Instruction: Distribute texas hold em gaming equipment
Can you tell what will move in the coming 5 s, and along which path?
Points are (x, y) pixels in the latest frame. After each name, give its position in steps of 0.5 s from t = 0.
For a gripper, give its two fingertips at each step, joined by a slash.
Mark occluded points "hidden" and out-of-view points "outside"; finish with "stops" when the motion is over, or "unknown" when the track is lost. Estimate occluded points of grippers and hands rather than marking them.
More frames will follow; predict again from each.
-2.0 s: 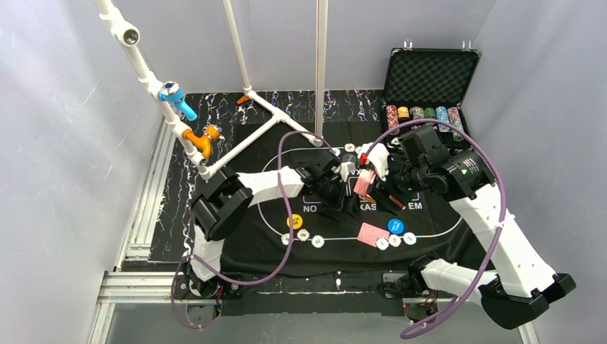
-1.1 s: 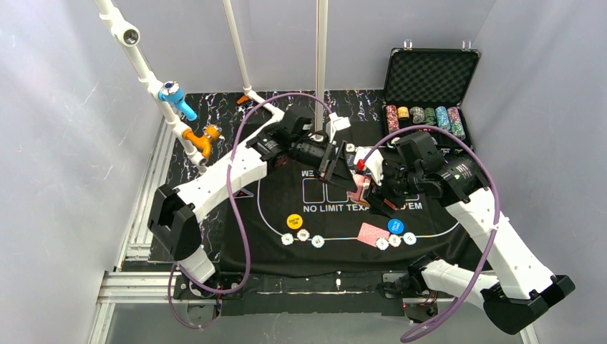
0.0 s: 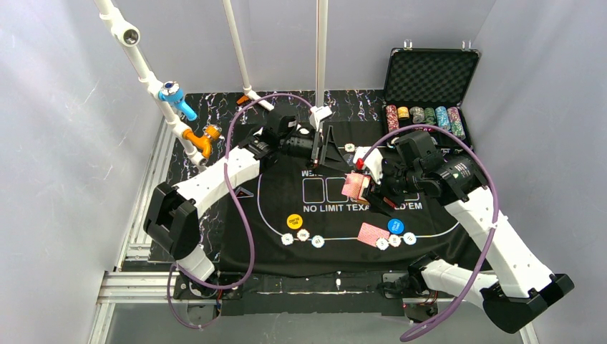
red-backed playing card: (353, 185) (352, 180) (349, 179) (344, 176) (328, 176) (302, 179) (283, 193) (277, 207) (279, 222) (280, 226) (282, 231)
left gripper: (344, 174)/(352, 170) (352, 184)/(355, 181) (348, 183)/(350, 181) (337, 180)/(340, 178) (319, 178)/(322, 176) (293, 178)/(296, 176) (276, 191)/(279, 189) (270, 201)/(273, 199) (272, 208)/(280, 204) (278, 197)/(289, 192) (285, 186)/(298, 181)

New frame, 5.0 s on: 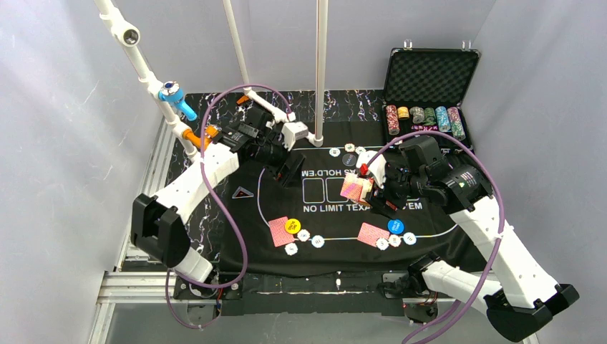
red-backed playing card: (352, 189) (356, 187) (355, 186) (354, 185) (354, 184) (350, 181) (345, 175) (333, 157) (322, 157) (327, 161) (331, 165)
left gripper: (285, 186)/(298, 181) (317, 171)/(331, 167) (331, 177)/(341, 174) (341, 189)/(347, 185) (340, 189)/(343, 186) (342, 183)/(345, 180) (337, 176)/(340, 174) (324, 158)/(327, 155) (313, 158)/(316, 156) (317, 163)/(320, 160) (320, 167)/(323, 164)

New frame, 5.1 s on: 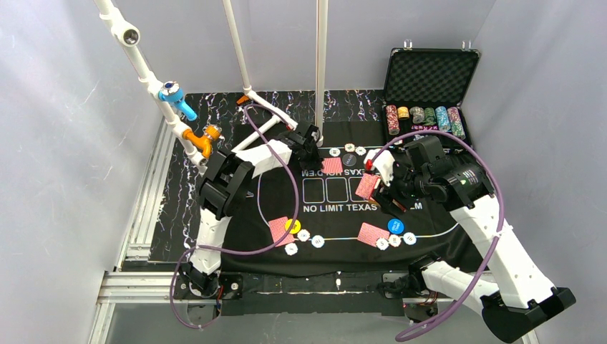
red-backed playing card: (332, 165) (336, 162) (339, 158) stops
red-backed playing card: (366, 186) (367, 187) (368, 187) (369, 187) (366, 188) (358, 185) (355, 181) (352, 178) (342, 172) (333, 166) (327, 168)
left gripper: (321, 168)/(323, 165) (325, 166)/(330, 162) (330, 164)/(336, 158) (333, 163)/(341, 156) (318, 167)/(328, 163) (330, 181)/(338, 177) (347, 192)/(352, 187) (345, 187)/(348, 185) (334, 178)/(337, 175) (324, 169)/(326, 167) (317, 169)/(320, 166)
right gripper: (373, 201)/(379, 179) (373, 202)/(380, 179) (374, 203)/(381, 180) (374, 203)/(382, 181) (372, 204)/(380, 181) (365, 200)/(372, 177) stops

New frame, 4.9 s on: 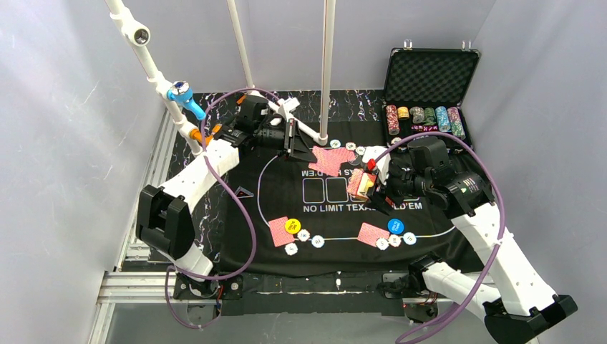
red-backed playing card: (325, 162) (333, 195) (345, 218) (360, 231) stops
left gripper: (315, 163)/(318, 160) (325, 195)/(327, 192) (335, 216)/(339, 214) (349, 229)/(353, 226) (347, 228)/(359, 228) (327, 195)/(341, 195) (340, 186)/(349, 182) (355, 196)/(361, 190) (350, 189)/(354, 184) (349, 184)/(352, 182) (336, 187)/(339, 184)

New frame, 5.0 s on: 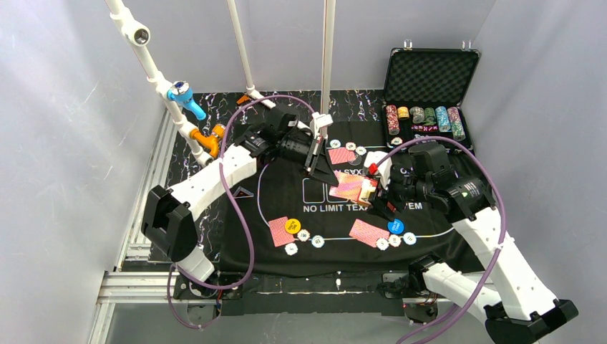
red-backed playing card: (346, 185) (328, 175) (307, 192) (285, 203) (275, 204) (275, 215) (275, 219) stops
left gripper: (336, 187)/(339, 184) (317, 177)/(319, 174) (298, 190)/(301, 188) (278, 199)/(281, 197) (269, 198)/(272, 196) (268, 208)/(273, 205) (273, 206)/(283, 201) (292, 194)/(305, 184) (332, 180)/(343, 178) (352, 190)/(359, 186) (348, 188)/(354, 185)

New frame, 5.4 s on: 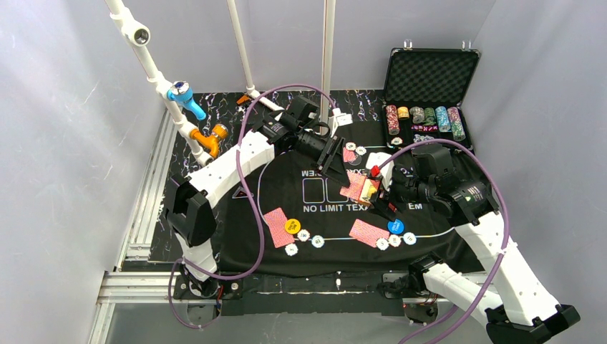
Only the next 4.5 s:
red-backed playing card: (355, 186) (352, 186) (338, 176) (323, 166) (315, 164) (325, 159) (330, 160) stops
left gripper: (345, 187)/(350, 184) (342, 186)/(345, 183) (328, 176)/(331, 174) (313, 166)/(316, 164) (306, 166)/(309, 163) (314, 161)/(317, 159) (317, 163)/(325, 154) (310, 163)/(320, 157) (305, 167)/(317, 164) (319, 171)/(330, 168)

